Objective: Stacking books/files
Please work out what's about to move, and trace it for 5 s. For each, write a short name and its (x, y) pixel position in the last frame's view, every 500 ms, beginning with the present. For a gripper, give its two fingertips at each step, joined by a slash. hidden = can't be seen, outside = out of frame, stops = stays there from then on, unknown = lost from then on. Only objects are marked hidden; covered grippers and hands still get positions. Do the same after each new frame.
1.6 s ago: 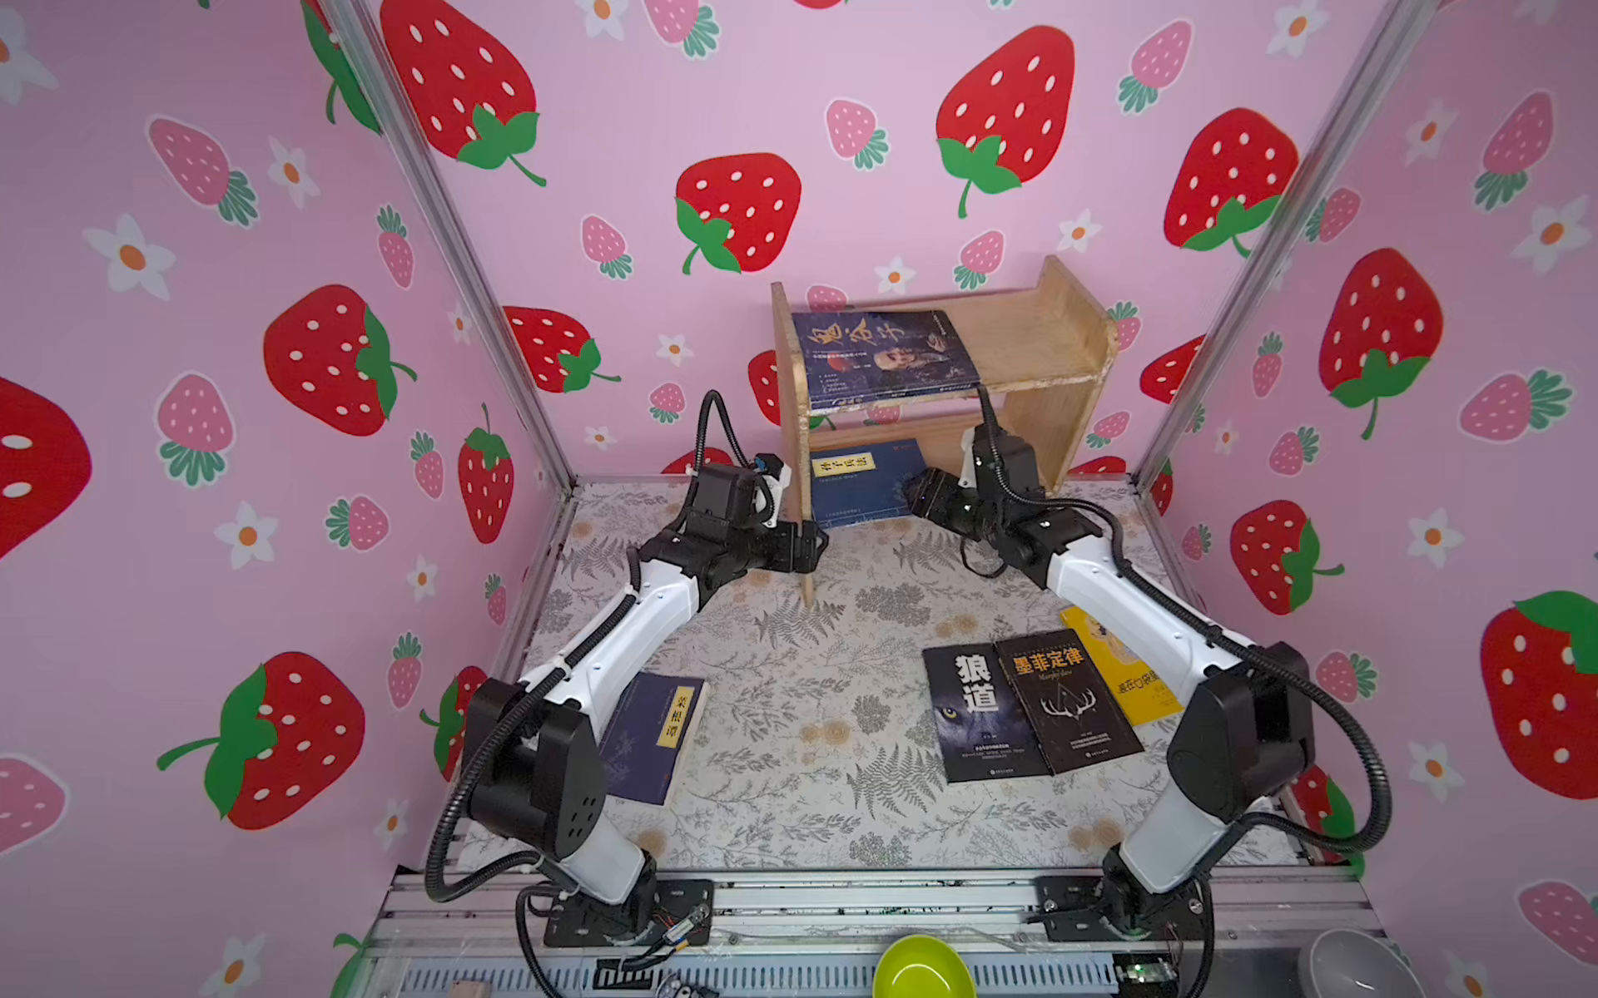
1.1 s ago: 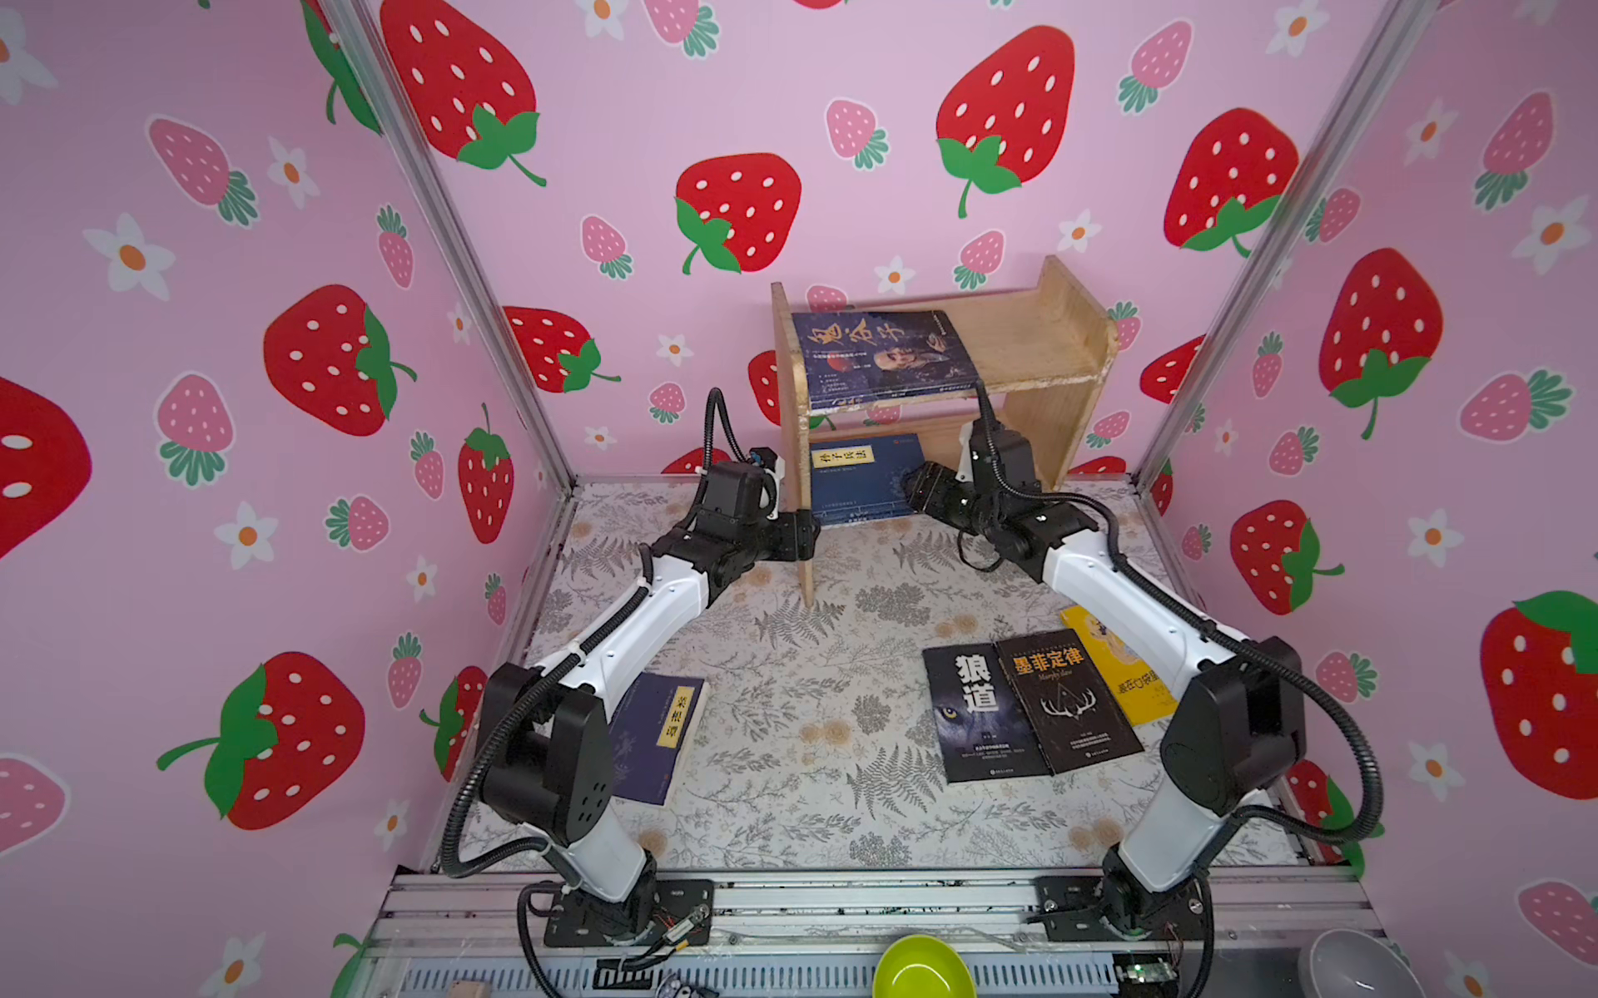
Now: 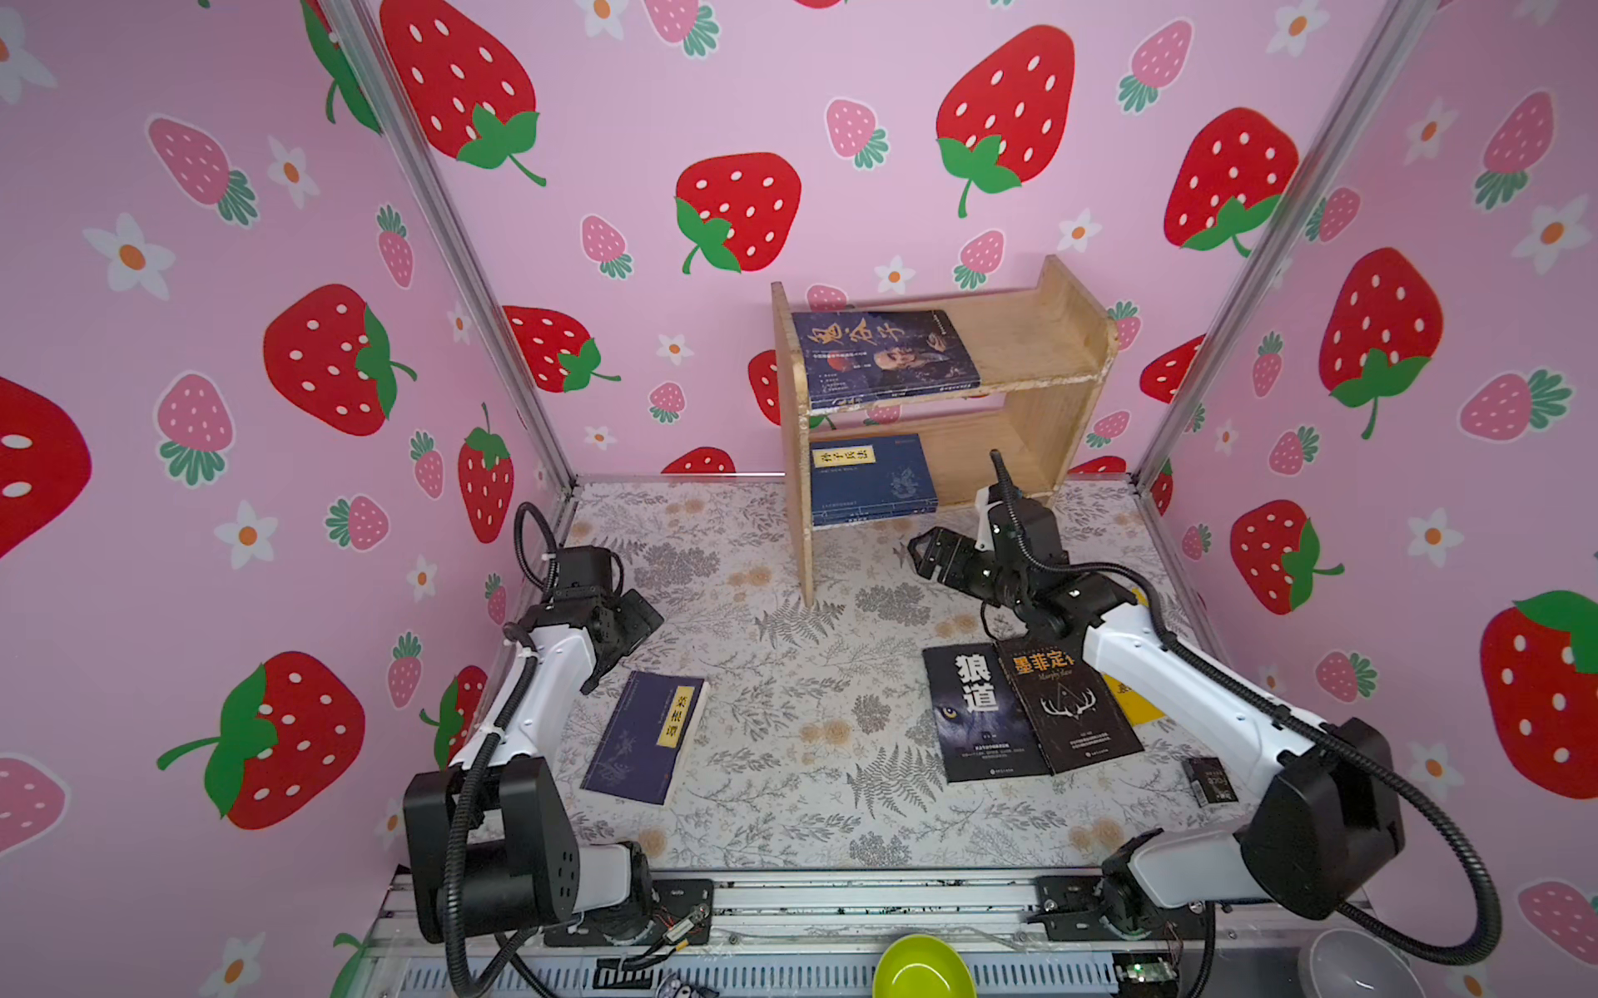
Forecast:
navy book with yellow label: (644, 736) (674, 745) (705, 754) (731, 759) (743, 750) (756, 739) (777, 715) (799, 691) (810, 675) (808, 674) (829, 674)
robot's left gripper: (597, 668)/(645, 622) (591, 722)/(624, 667) (653, 705)/(680, 650) (686, 695)/(721, 642) (650, 795)/(694, 738) (729, 780)/(773, 731) (757, 652)/(813, 629) (744, 677)/(794, 663) (792, 711)/(837, 693) (767, 674)/(819, 659) (759, 693)/(809, 681)
robot's right gripper: (911, 545)/(957, 564) (895, 586)/(941, 605) (893, 588)/(939, 606) (876, 620)/(921, 632) (851, 652)/(897, 659) (847, 648)/(894, 655) (889, 609)/(933, 626) (861, 647)/(898, 667) (843, 630)/(876, 648) (860, 596)/(894, 614) (857, 635)/(894, 652)

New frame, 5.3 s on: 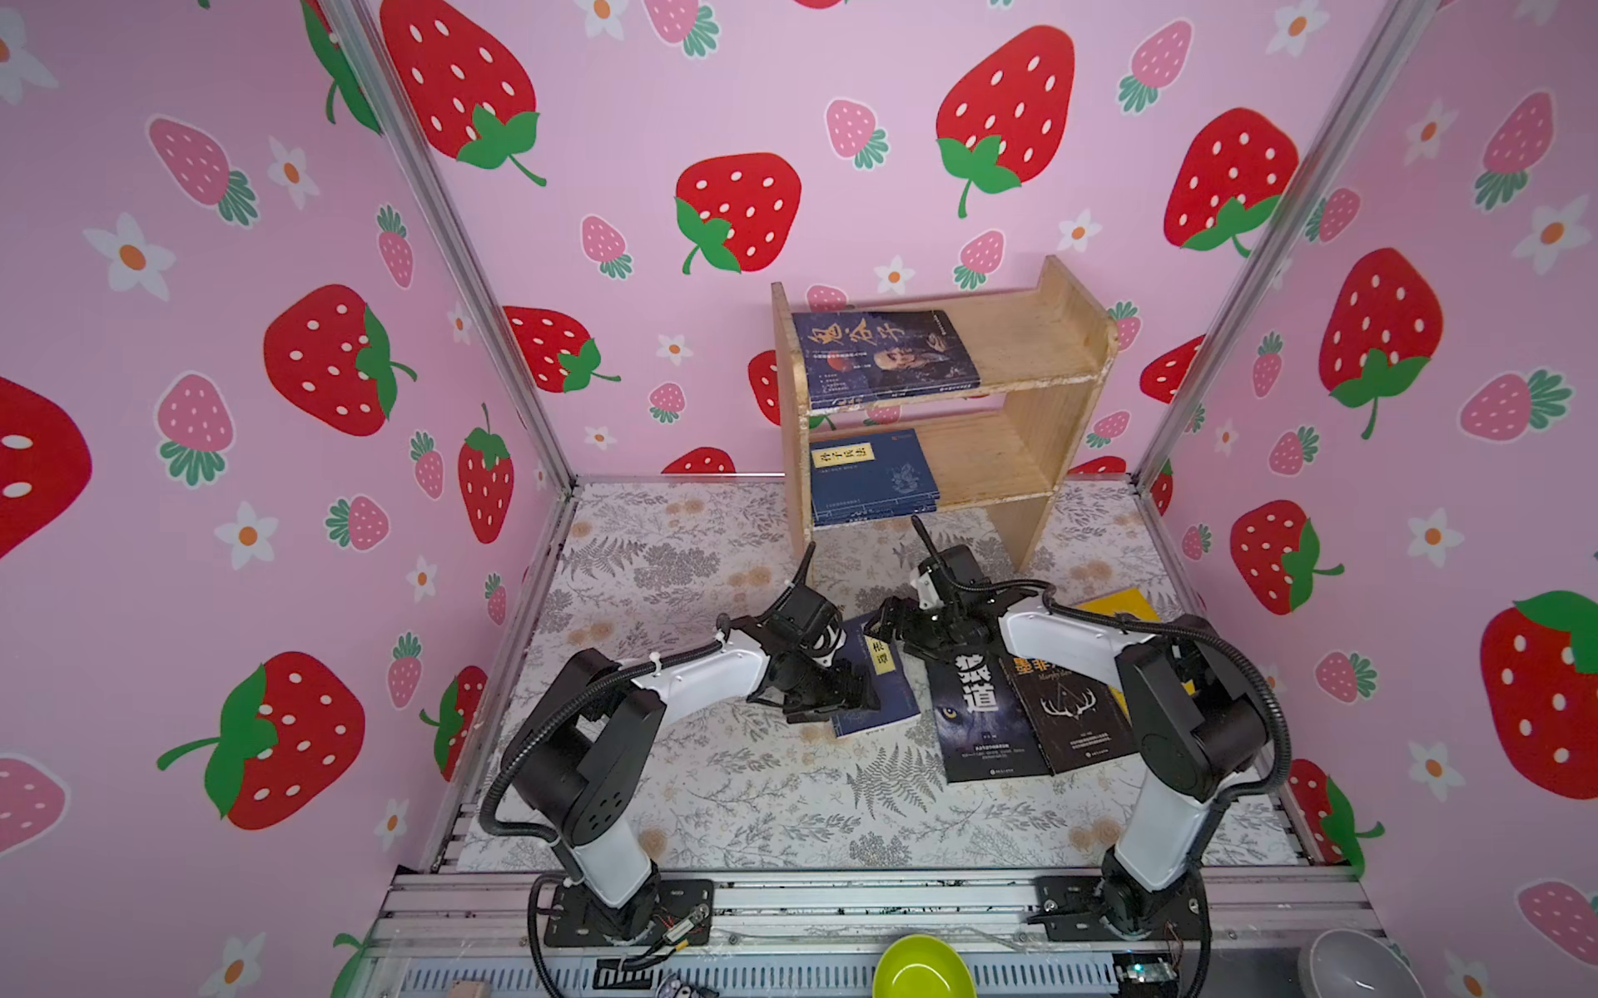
navy book with yellow label: (864, 674) (861, 676) (858, 677) (857, 677) (858, 673) (859, 669) (855, 667) (852, 662) (836, 648) (816, 631) (813, 631)
robot's left gripper: (830, 715)/(877, 706) (808, 695)/(854, 675) (816, 690)/(858, 664) (816, 688)/(856, 660) (816, 679)/(851, 647) (835, 646)/(858, 615) (832, 653)/(850, 634) (825, 649)/(828, 646) (800, 645)/(803, 641) (786, 620)/(790, 617) (782, 620)/(786, 617)
robot's right gripper: (867, 630)/(905, 647) (879, 625)/(915, 633) (873, 654)/(895, 656) (881, 648)/(883, 649) (875, 635)/(876, 636) (881, 649)/(882, 649) (878, 660)/(879, 660) (874, 645)/(884, 647) (970, 530)/(1012, 548) (1056, 478)/(1112, 491) (1051, 447)/(1089, 451)

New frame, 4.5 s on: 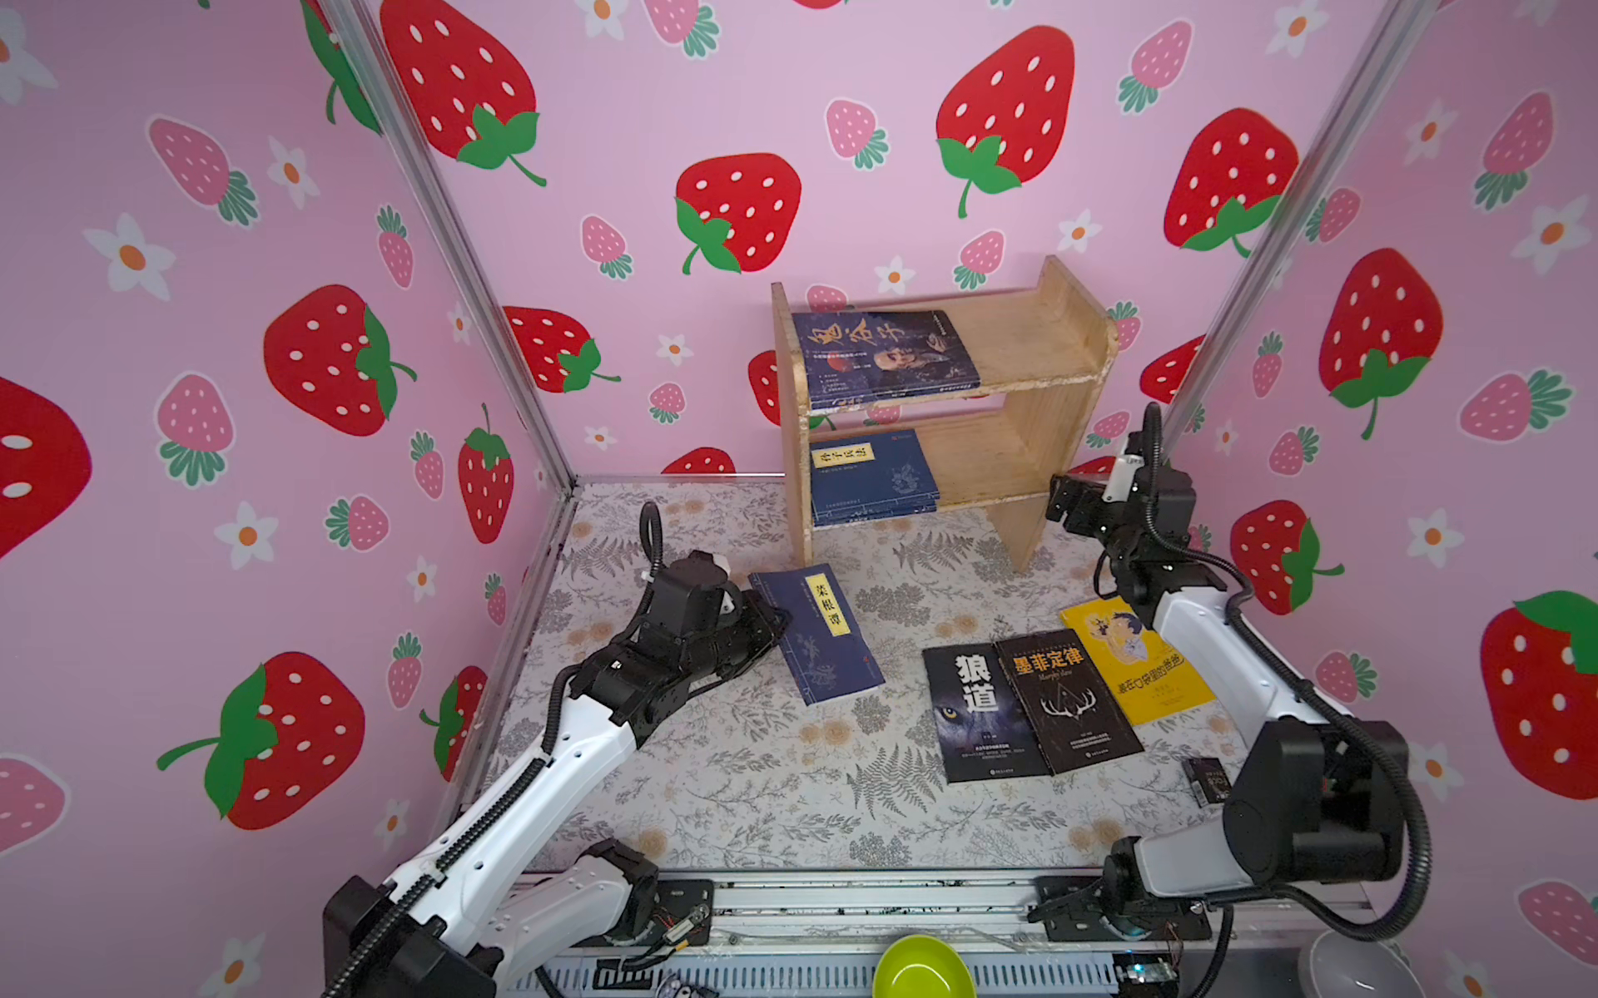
navy book with yellow label: (816, 631) (813, 631) (810, 631) (805, 634) (797, 637) (787, 638) (775, 632) (773, 622) (780, 590) (800, 523) (819, 476)
wooden shelf: (939, 419) (939, 419) (939, 419) (939, 419) (928, 416) (908, 411) (892, 406) (874, 402) stops
dark book with portrait cover: (884, 357) (884, 357) (884, 357) (884, 357) (871, 353) (848, 346) (829, 339) (809, 329) stops
blue book stack with yellow label: (871, 477) (871, 477) (871, 477) (871, 477) (859, 473) (839, 466) (822, 460) (807, 452) stops
robot's left gripper: (786, 620)/(790, 617) (782, 620)/(786, 617) (778, 619)/(781, 615) (775, 625)/(778, 621) (764, 629)/(768, 626) (753, 627)/(756, 624) (741, 622)/(744, 619) (742, 615)/(745, 611) (743, 586)/(746, 582) (766, 516)/(768, 512) (787, 474)/(789, 471)
robot's right gripper: (1056, 478)/(1112, 491) (1051, 447)/(1089, 451) (1058, 463)/(1070, 464) (1047, 451)/(1084, 456) (1043, 451)/(1057, 453) (1008, 447)/(1022, 450) (999, 443)/(1013, 447) (982, 447)/(997, 452) (983, 440)/(1022, 463) (968, 502)/(991, 535) (928, 504)/(927, 538)

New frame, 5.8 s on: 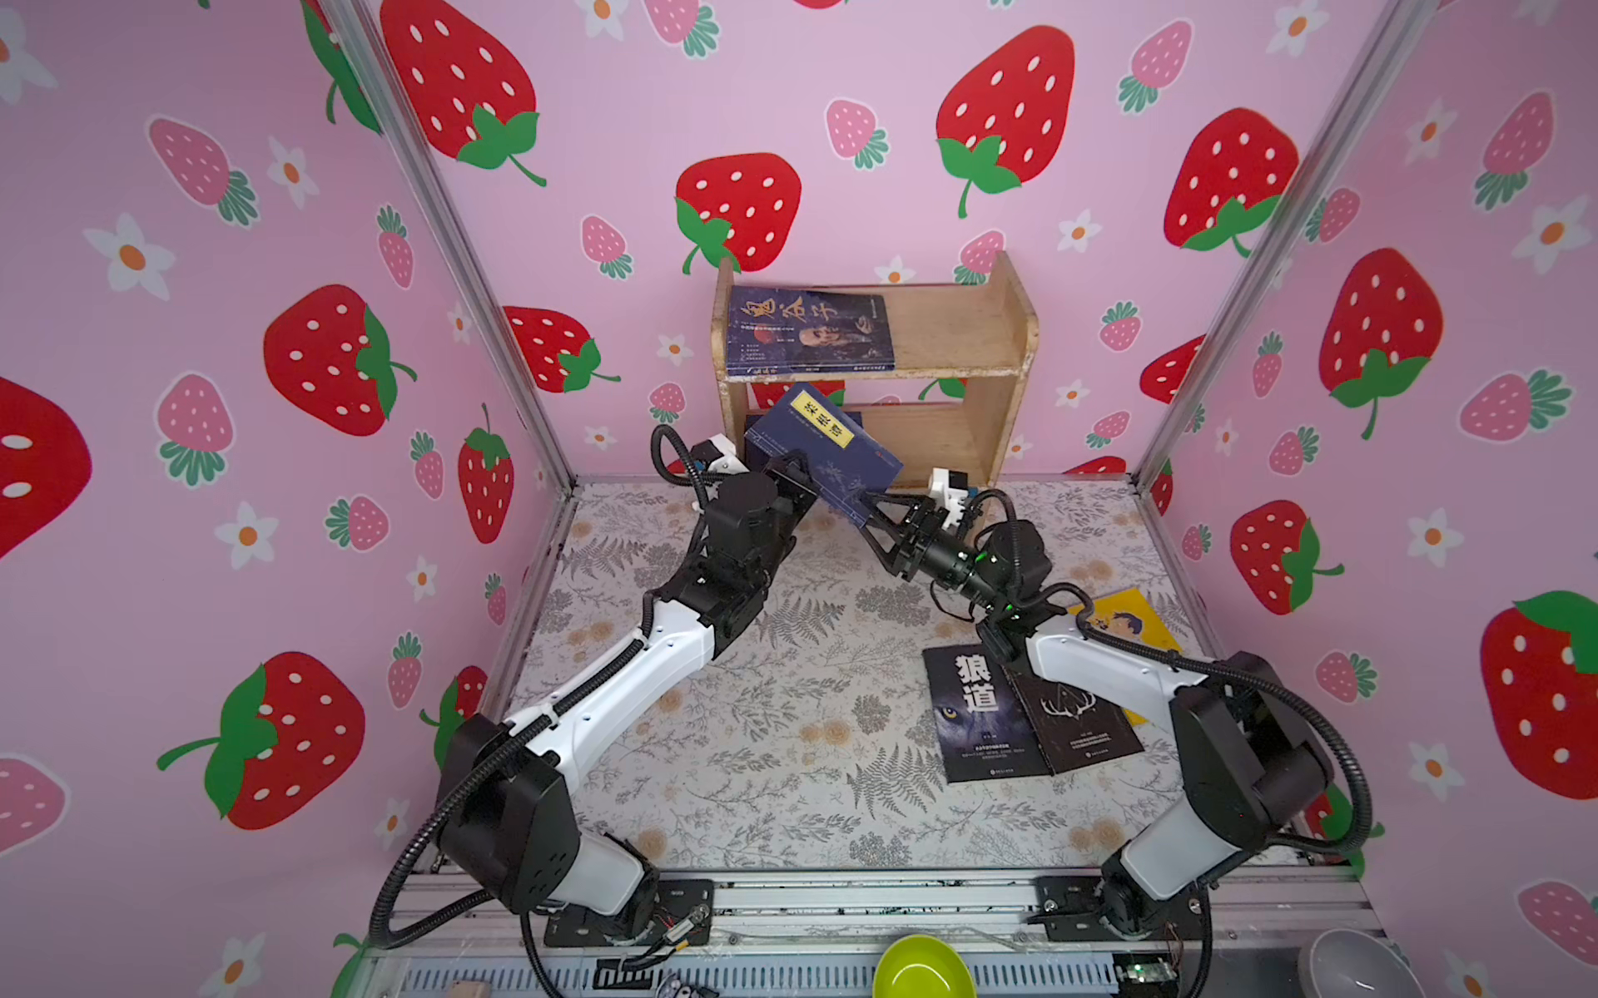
robot's left gripper: (800, 457)/(802, 454) (799, 460)/(802, 454) (739, 482)/(761, 447) (690, 527)/(717, 492) (689, 541)/(716, 506) (698, 547)/(723, 513) (707, 546)/(733, 513) (708, 536)/(733, 504) stops
robot's right gripper: (862, 495)/(857, 519) (853, 492)/(852, 497) (869, 471)/(870, 474) (858, 466)/(859, 469) (853, 472)/(855, 474) (850, 459)/(862, 474) (868, 463)/(888, 480) (845, 503)/(860, 521) (863, 475)/(871, 491) (863, 470)/(865, 473) (867, 455)/(869, 458)

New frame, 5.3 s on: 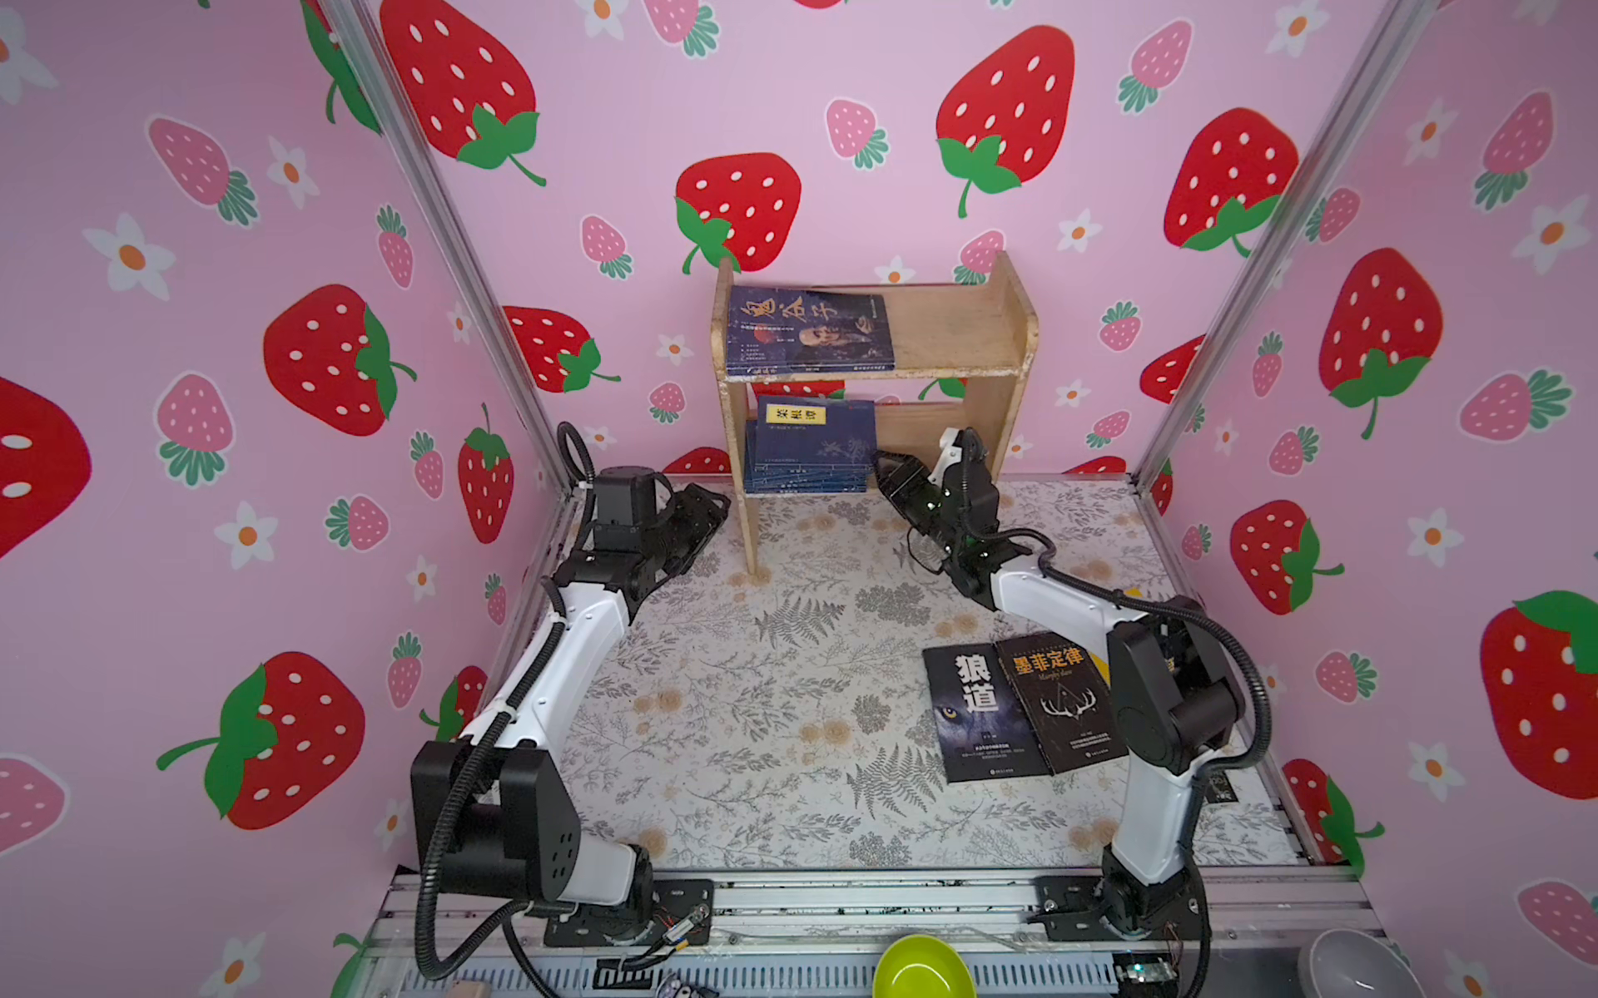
robot's right gripper: (877, 452)/(887, 466) (876, 428)/(897, 443) (861, 435)/(883, 447) (848, 446)/(864, 455) (842, 450)/(859, 458) (839, 450)/(855, 458) (834, 458)/(857, 469) (834, 462)/(862, 474) (842, 458)/(861, 467) (843, 440)/(859, 450) (841, 436)/(846, 440)

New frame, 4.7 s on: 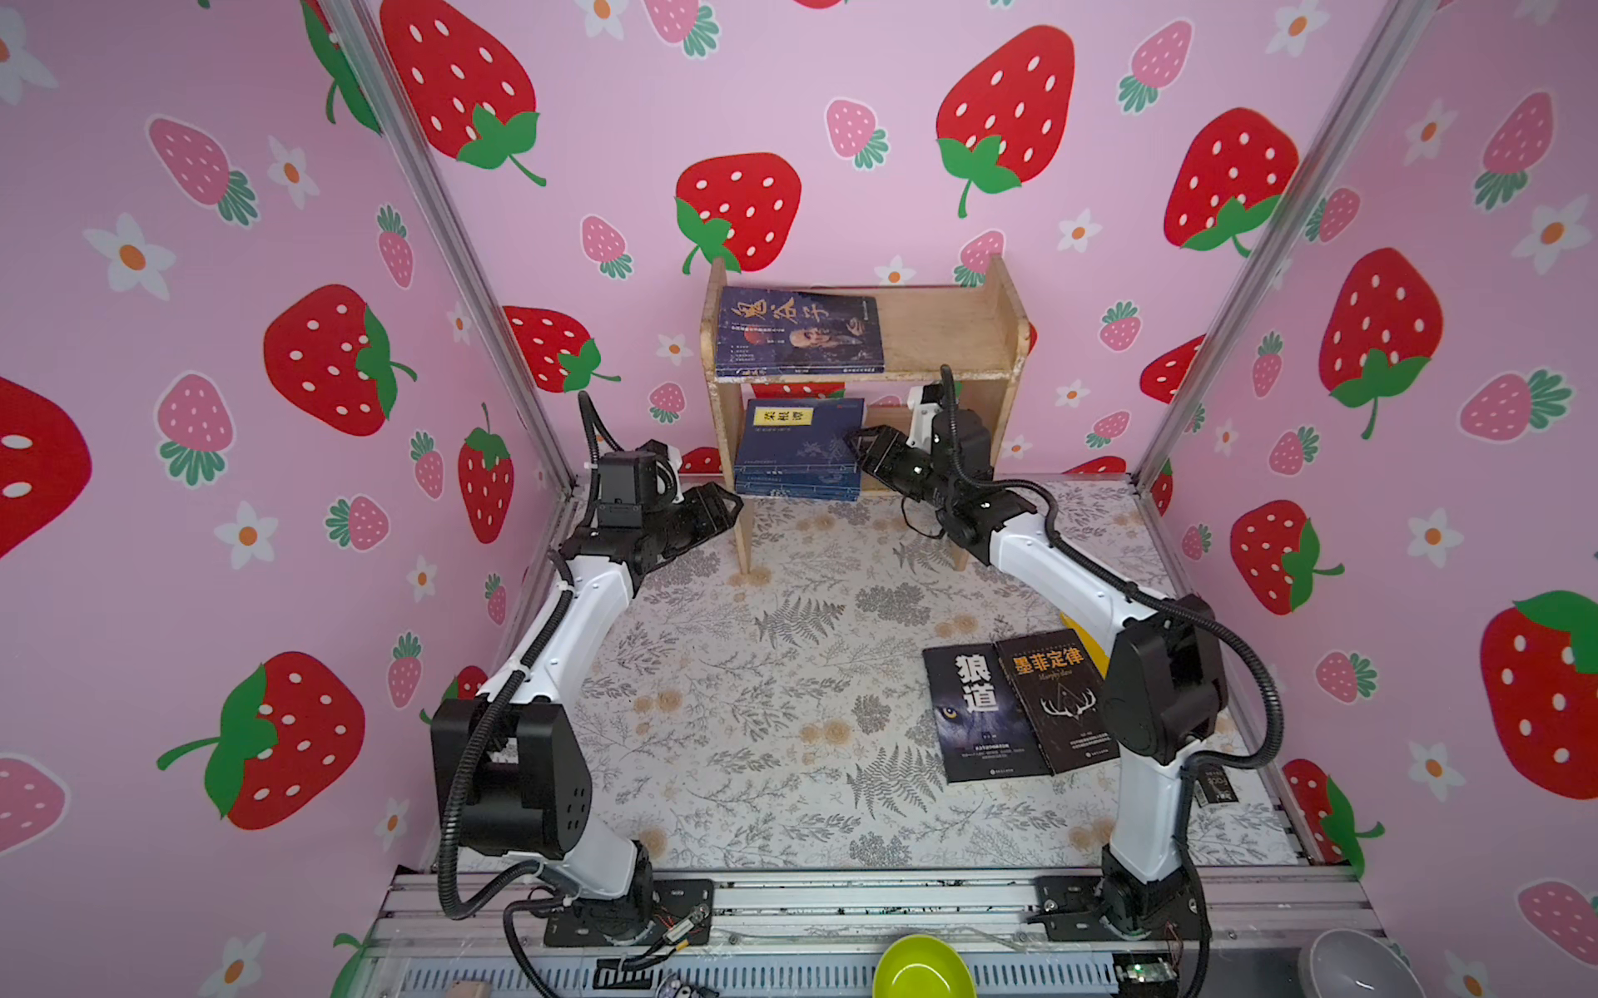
robot's right gripper: (843, 435)/(856, 446) (837, 446)/(847, 454) (847, 466)/(851, 469) (869, 465)/(871, 467) (858, 463)/(861, 466) (843, 466)/(846, 468) (848, 467)/(851, 469) (848, 461)/(855, 466) (849, 454)/(870, 466) (844, 449)/(868, 462) (833, 440)/(860, 452)

